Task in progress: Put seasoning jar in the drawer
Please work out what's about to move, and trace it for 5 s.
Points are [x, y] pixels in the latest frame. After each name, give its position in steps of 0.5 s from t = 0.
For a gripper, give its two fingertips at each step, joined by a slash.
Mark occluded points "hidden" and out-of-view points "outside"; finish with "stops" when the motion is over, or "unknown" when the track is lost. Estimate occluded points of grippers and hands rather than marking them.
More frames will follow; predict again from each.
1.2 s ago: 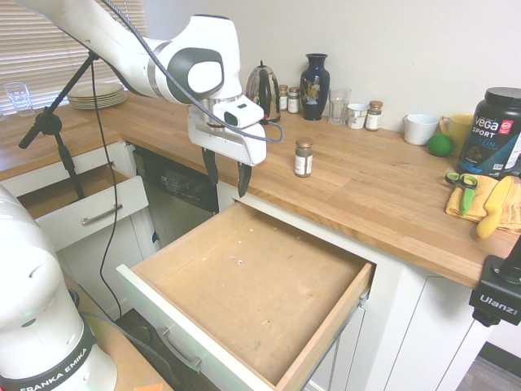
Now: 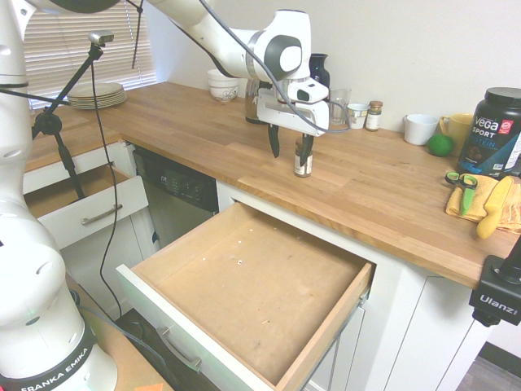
seasoning jar with white label: [304, 157] [304, 157] [304, 157] [303, 158] [297, 150] [292, 142] [275, 157] [243, 208] [240, 242] [242, 265] [243, 273]
gripper: [304, 163]/[280, 155] [310, 168]/[288, 160] [313, 174]/[291, 165] [308, 172]/[295, 167] [308, 168]/[297, 164] [307, 149]/[296, 145] [284, 165]/[272, 161] [248, 221]/[236, 214] [248, 254]/[236, 247] [249, 279]/[238, 272] [250, 291]/[239, 284]

